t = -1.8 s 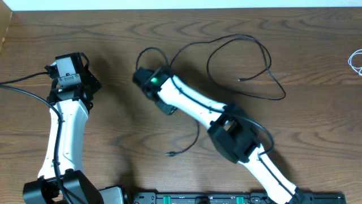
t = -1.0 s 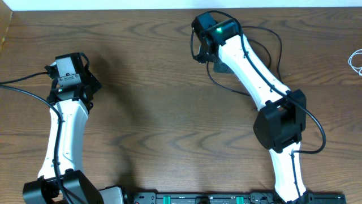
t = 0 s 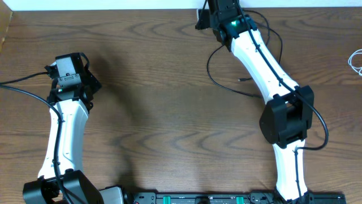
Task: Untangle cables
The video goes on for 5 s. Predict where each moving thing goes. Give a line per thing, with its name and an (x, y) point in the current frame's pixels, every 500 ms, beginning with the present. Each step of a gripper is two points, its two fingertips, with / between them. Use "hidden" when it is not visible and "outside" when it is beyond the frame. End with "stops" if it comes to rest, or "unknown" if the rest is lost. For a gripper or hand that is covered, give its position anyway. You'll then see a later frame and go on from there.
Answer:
black USB cable: (250, 58) (250, 59) (250, 61) (249, 64) (249, 65) (249, 65) (249, 65) (258, 62) (268, 59) (309, 66) (334, 71)
robot's right gripper: (232, 12)/(232, 12) (241, 27)/(241, 27) (228, 41)/(228, 41) (225, 70)/(224, 69) (217, 96)/(216, 73) (190, 75)/(204, 58) (197, 80)/(216, 68) (204, 77)/(216, 70) (227, 62)/(227, 62) (314, 56)/(314, 56) (311, 53)/(331, 61)

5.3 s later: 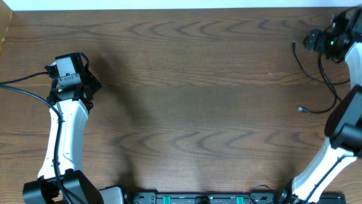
black USB cable: (335, 70) (335, 70) (335, 70) (335, 70) (334, 69) (333, 68) (333, 65) (333, 56) (333, 49) stops
robot's right gripper: (305, 38)/(330, 46) (270, 61)/(298, 64) (265, 99)/(293, 107) (270, 103)/(293, 118) (290, 97)/(309, 116) (304, 90)/(322, 107) (309, 84)/(325, 98) (316, 66)/(329, 78) (310, 51)/(327, 65) (304, 52)/(326, 67) (317, 21)/(344, 37)

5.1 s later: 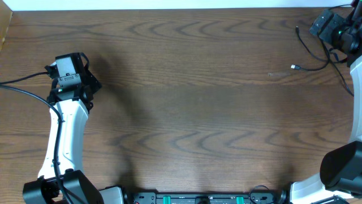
robot's left gripper: (65, 98)/(87, 83) (65, 98)/(87, 83) (65, 98)/(87, 83) (68, 103)/(90, 89) (74, 101)/(93, 85) (77, 108)/(93, 90) (72, 114)/(87, 96) (68, 125)/(84, 108) (68, 129)/(85, 112) (76, 129)/(97, 115) (99, 119)/(122, 113)

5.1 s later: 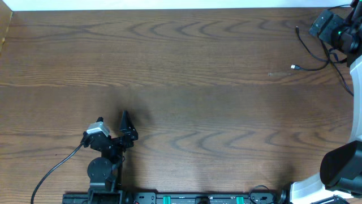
robot's right gripper: (316, 22)/(343, 38) (316, 22)/(343, 38) (316, 22)/(343, 38) (316, 22)/(343, 38) (316, 22)/(343, 38) (316, 22)/(343, 38) (316, 22)/(343, 38) (316, 22)/(343, 38) (314, 25)/(341, 41) (267, 84)/(293, 93) (272, 69)/(300, 78)

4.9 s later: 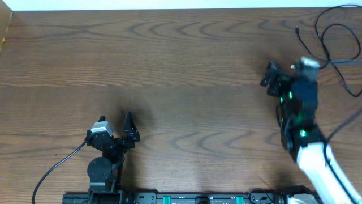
robot's right gripper: (270, 62)/(298, 71) (284, 91)/(311, 100) (283, 105)/(310, 115) (282, 109)/(312, 116) (287, 111)/(318, 117) (286, 111)/(317, 117) (285, 110)/(315, 117) (269, 114)/(302, 112) stops

